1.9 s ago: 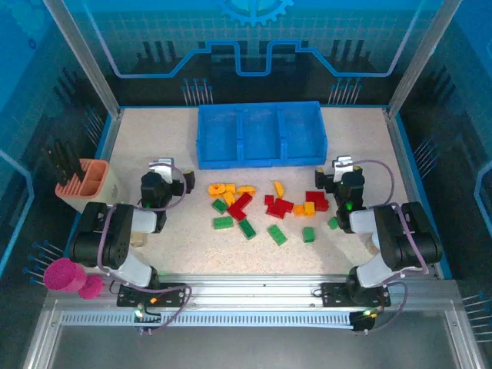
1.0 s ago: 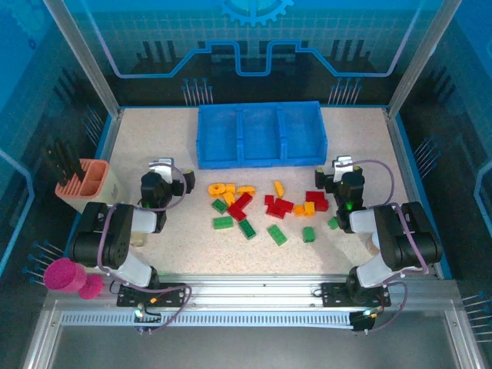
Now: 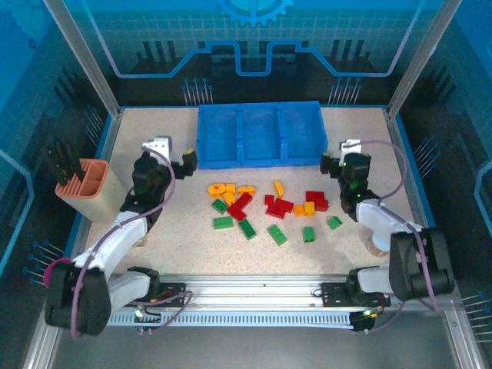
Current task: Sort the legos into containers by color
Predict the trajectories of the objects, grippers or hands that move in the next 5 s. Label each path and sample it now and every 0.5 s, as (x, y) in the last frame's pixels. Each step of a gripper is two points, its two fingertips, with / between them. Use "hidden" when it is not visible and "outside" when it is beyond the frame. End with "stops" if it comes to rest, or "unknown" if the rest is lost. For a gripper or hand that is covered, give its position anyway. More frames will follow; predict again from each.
small green lego brick: (334, 223) (334, 223) (334, 223) (334, 223) hidden hidden hidden hidden hidden hidden (295, 137)
robot's left gripper: (162, 149)/(190, 150) (172, 138)/(201, 145) (175, 141)/(203, 148) (178, 140)/(206, 148) (179, 140)/(206, 148) (179, 139)/(206, 148) (179, 139)/(206, 148) (177, 139)/(205, 148) (176, 138)/(203, 147) (174, 136)/(202, 146) (171, 134)/(200, 146)
robot's right gripper: (329, 155)/(357, 156) (326, 184)/(350, 192) (332, 217)/(350, 230) (328, 217)/(345, 232) (328, 219)/(342, 231) (332, 221)/(340, 227) (323, 180)/(331, 182) (300, 140)/(308, 140) (292, 136)/(303, 135) (297, 136)/(305, 136) (300, 178)/(312, 178)

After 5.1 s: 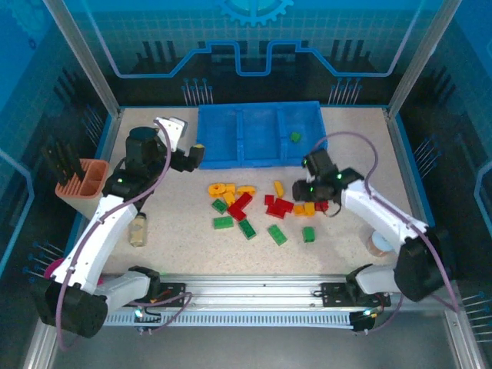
tall green lego brick: (308, 234) (308, 234) hidden hidden hidden hidden hidden (295, 126) stops
robot's right gripper: (298, 193)/(310, 192) (306, 230)/(319, 230) (304, 235)/(316, 236) (304, 235)/(313, 234) (300, 181)/(308, 180) (293, 140)/(300, 138) (293, 127)/(302, 126) (296, 130)/(307, 128) (275, 185)/(289, 178) (271, 227)/(284, 218) (271, 236)/(284, 228)

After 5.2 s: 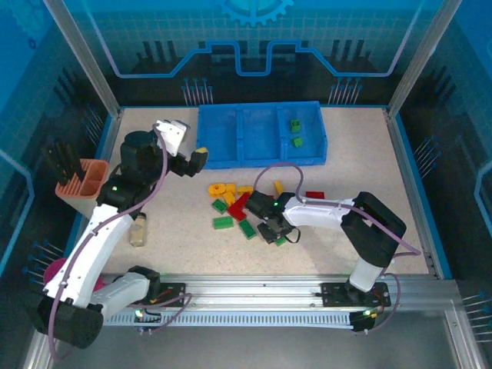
long green lego brick: (277, 234) hidden hidden hidden hidden hidden (312, 148) (312, 148) (312, 148) hidden (312, 148)
robot's right gripper: (271, 236)/(279, 231) (290, 207)/(298, 204) (304, 145)/(312, 143) (302, 139)/(311, 137) (301, 144)/(312, 142) (256, 189)/(269, 183) (243, 229)/(259, 220) (245, 233)/(255, 227) (271, 211)/(278, 208) (300, 148)/(307, 146) (299, 127)/(306, 125)

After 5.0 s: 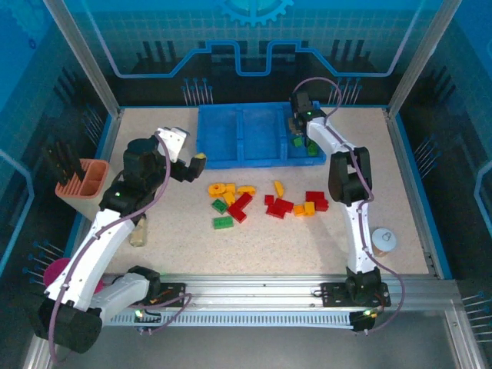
robot's left gripper: (172, 140)/(201, 155) (173, 139)/(201, 154) (175, 133)/(204, 146) (174, 134)/(203, 145) (178, 137)/(206, 148) (180, 140)/(207, 152) (181, 140)/(208, 152) (181, 140)/(208, 152) (181, 141)/(208, 153) (181, 142)/(208, 152) (184, 161)/(210, 166)
robot's right gripper: (299, 127)/(306, 125) (299, 130)/(308, 128) (304, 148)/(320, 145) (301, 201)/(318, 199) (300, 207)/(314, 205) (303, 205)/(315, 204) (301, 202)/(314, 200) (301, 202)/(313, 201) (302, 201)/(310, 200) (263, 139)/(270, 136) (248, 137)/(255, 133)

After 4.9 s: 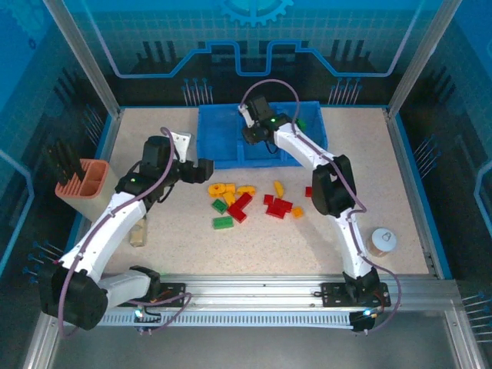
square red lego brick: hidden (323, 203) (323, 203) (323, 203) (322, 203) hidden hidden hidden hidden hidden (211, 154)
robot's left gripper: (184, 158)/(209, 163) (187, 166)/(212, 170) (199, 166)/(223, 172) (210, 160)/(233, 168) (210, 159)/(234, 168) (207, 157)/(231, 166) (182, 149)/(209, 157) (174, 162)/(201, 169) (173, 165)/(200, 172) (173, 166)/(200, 173) (217, 147)/(240, 164)
robot's right gripper: (248, 135)/(254, 132) (251, 144)/(261, 139) (281, 154)/(295, 149) (313, 200)/(335, 201) (314, 205)/(331, 206) (317, 203)/(326, 204) (259, 134)/(268, 130) (218, 134)/(225, 129) (211, 152)/(216, 144) (209, 155)/(217, 142) (231, 109)/(244, 97)

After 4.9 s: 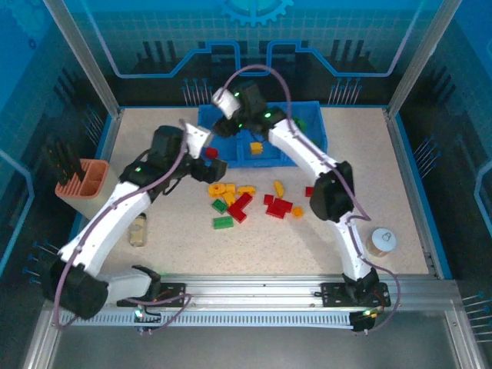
long red lego brick: (314, 192) (314, 192) (314, 192) (314, 192) (315, 193) (314, 198) (295, 184) (260, 126) (244, 135) (227, 144) (217, 149)
robot's left gripper: (199, 151)/(224, 164) (286, 158)/(295, 183) (312, 181)/(316, 205) (320, 180)/(322, 202) (314, 187)/(316, 204) (315, 196)/(315, 204) (298, 190)/(299, 197) (245, 120)/(251, 125) (221, 126)/(228, 128) (218, 139)/(225, 139) (216, 144)/(227, 144)
robot's right gripper: (215, 127)/(225, 115) (316, 130)/(339, 129) (329, 163)/(351, 166) (340, 164)/(361, 172) (343, 165)/(362, 174) (346, 164)/(365, 174) (352, 169)/(369, 181) (332, 169)/(350, 175) (327, 170)/(346, 173) stops

